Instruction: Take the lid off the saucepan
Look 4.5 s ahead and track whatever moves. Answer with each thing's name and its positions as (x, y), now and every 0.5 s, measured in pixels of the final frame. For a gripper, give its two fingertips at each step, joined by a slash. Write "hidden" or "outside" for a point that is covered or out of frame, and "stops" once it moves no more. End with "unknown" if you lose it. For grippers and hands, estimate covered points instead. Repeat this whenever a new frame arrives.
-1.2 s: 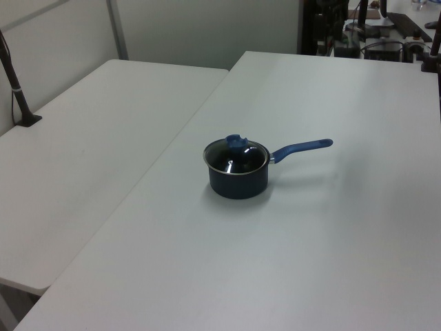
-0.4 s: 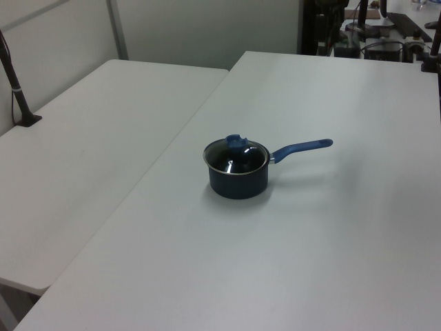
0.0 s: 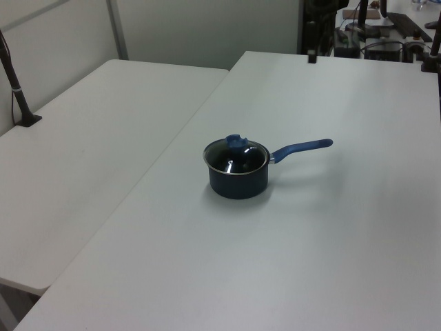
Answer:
glass lid with blue knob: (236, 155) (236, 155) (236, 155) (236, 155) (233, 146) (265, 110) (303, 119) (319, 139) (322, 143) (322, 143)
gripper: (323, 54)/(312, 64) (268, 103)/(249, 114) (249, 131)/(230, 143) (246, 144)/(232, 155) (242, 138)/(230, 147) (273, 93)/(263, 101) (310, 106)/(303, 114) (328, 132)/(322, 142) (330, 123)/(321, 137) (337, 69)/(327, 83)

